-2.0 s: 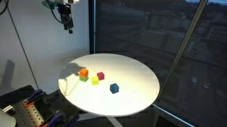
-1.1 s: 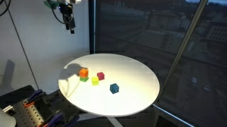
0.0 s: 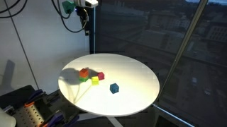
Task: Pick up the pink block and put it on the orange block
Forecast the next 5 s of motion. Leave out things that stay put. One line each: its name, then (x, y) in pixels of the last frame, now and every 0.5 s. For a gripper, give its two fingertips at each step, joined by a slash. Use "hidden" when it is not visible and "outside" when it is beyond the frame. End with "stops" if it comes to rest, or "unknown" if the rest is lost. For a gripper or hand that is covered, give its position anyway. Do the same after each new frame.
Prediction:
gripper: (87, 36)/(84, 30) (89, 44)/(87, 38) (94, 51)/(92, 45) (98, 57)/(95, 52) (99, 60)/(96, 55) (99, 61)/(95, 55) (99, 64)/(96, 58) (100, 65)/(97, 60) (101, 67)/(97, 63) (101, 70)/(98, 66) (102, 73)/(99, 68)

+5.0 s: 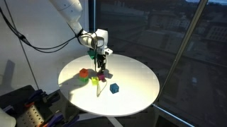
pink block: (101, 76) (101, 76) (101, 76) (101, 76) (101, 76) (101, 76) (101, 73) (100, 68) (96, 64) (90, 64) (85, 65)
gripper: (102, 73)/(99, 68) (103, 74)/(100, 69) (102, 75)/(99, 71) (103, 77)/(100, 72) (103, 77)/(100, 73) (102, 77)/(100, 75) (102, 73)/(101, 71) (102, 68)/(100, 66) (98, 65)/(96, 63) (92, 64)/(90, 62) (88, 65)/(85, 63)

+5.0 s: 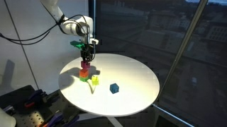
gripper: (88, 65)/(85, 63) (86, 67)/(82, 65) (86, 67)/(82, 65) (86, 67)/(82, 65) (86, 67)/(82, 65) (86, 68)/(81, 65) (87, 67)/(81, 64) (88, 64)/(82, 61) (86, 61)/(81, 57) (84, 58)/(79, 54) (85, 54)/(80, 50)

